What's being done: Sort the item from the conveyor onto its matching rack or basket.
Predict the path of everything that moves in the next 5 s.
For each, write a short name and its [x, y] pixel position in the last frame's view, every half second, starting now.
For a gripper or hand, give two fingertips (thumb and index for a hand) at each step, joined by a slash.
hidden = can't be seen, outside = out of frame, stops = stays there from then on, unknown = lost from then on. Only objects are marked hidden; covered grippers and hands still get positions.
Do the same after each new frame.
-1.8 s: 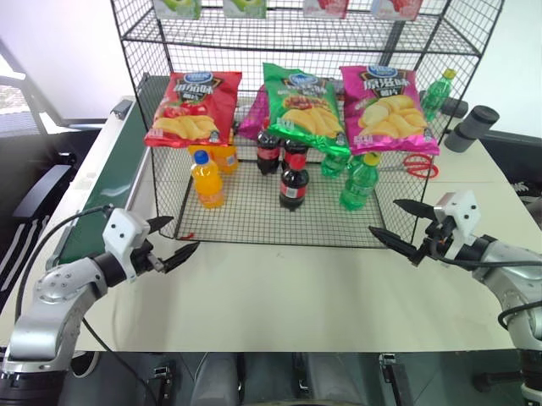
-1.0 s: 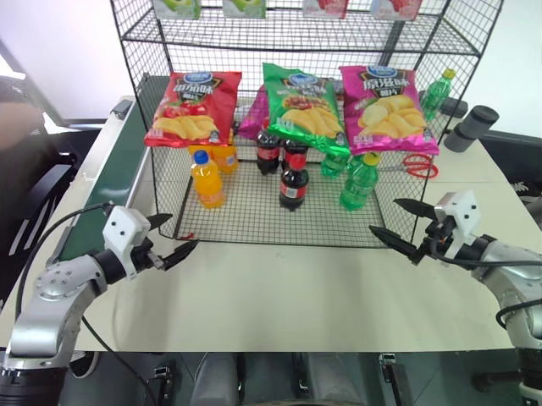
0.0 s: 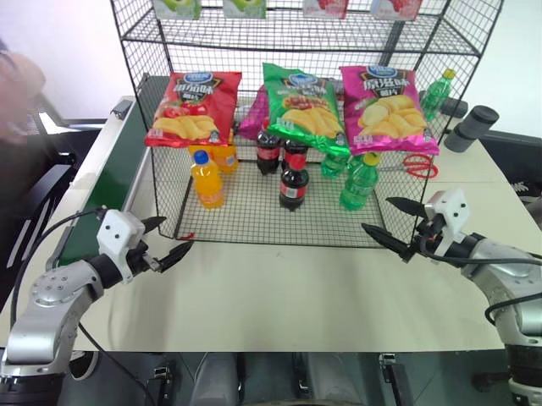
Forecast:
cola bottle with red cap: [294, 184] [294, 184] [291, 182] [102, 93] [123, 73] [135, 71] [134, 82] [129, 92] [123, 103] [115, 116] [108, 129]
left gripper: [167, 218]/[193, 241] [163, 215]/[191, 238] [158, 214]/[188, 235] [156, 217]/[185, 236] [89, 209]/[129, 216] [57, 204]/[103, 201] [58, 205]/[103, 197] [61, 207]/[105, 198] [63, 208]/[105, 199] [69, 208]/[112, 201] [73, 208]/[115, 202]
right gripper: [386, 199]/[361, 223] [385, 200]/[360, 223] [384, 200]/[358, 223] [381, 199]/[357, 222] [367, 196]/[343, 221] [343, 196]/[320, 222] [318, 198]/[297, 227] [304, 200]/[283, 230] [296, 200]/[276, 231] stops
human hand: outside [296, 165]/[308, 173] [292, 161]/[303, 164] [58, 20]/[89, 12] [98, 35]/[116, 26] [92, 21]/[117, 20] outside outside outside outside outside

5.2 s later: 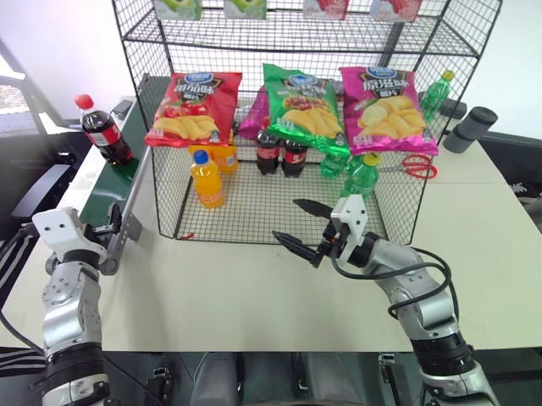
cola bottle with red cap: [105, 134] [97, 147] [86, 165] [76, 188] [69, 204] [53, 155] [223, 212] [257, 228] [263, 227] [262, 221] [296, 195]
left gripper: [73, 208]/[115, 202] [72, 208]/[114, 202] [71, 209]/[113, 203] [69, 207]/[109, 201] [64, 204]/[99, 200] [49, 172]/[95, 162] [225, 218]/[246, 239] [259, 230]/[274, 258] [264, 228]/[279, 257] [263, 220]/[281, 259] [218, 219]/[240, 246]
right gripper: [293, 200]/[272, 231] [292, 200]/[271, 230] [291, 200]/[270, 230] [290, 200]/[269, 231] [290, 200]/[269, 232] [291, 200]/[272, 230] [286, 200]/[274, 234] [269, 211]/[255, 245] [273, 216]/[255, 241] [270, 212]/[253, 235] [305, 186]/[284, 203]

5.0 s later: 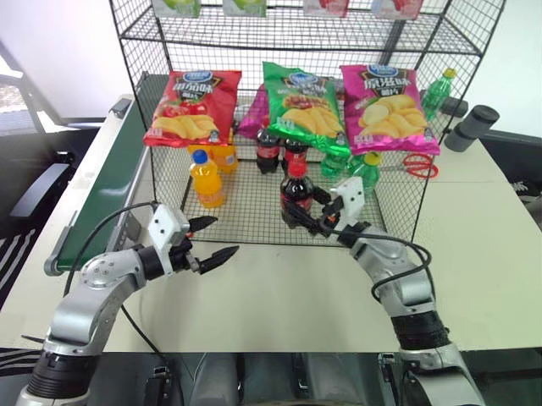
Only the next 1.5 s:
cola bottle with red cap: [296, 195] [285, 182] [285, 187] [288, 188]
right gripper: [305, 186]/[284, 203] [296, 178]/[272, 188] [297, 181]/[272, 191] [302, 174]/[273, 188]

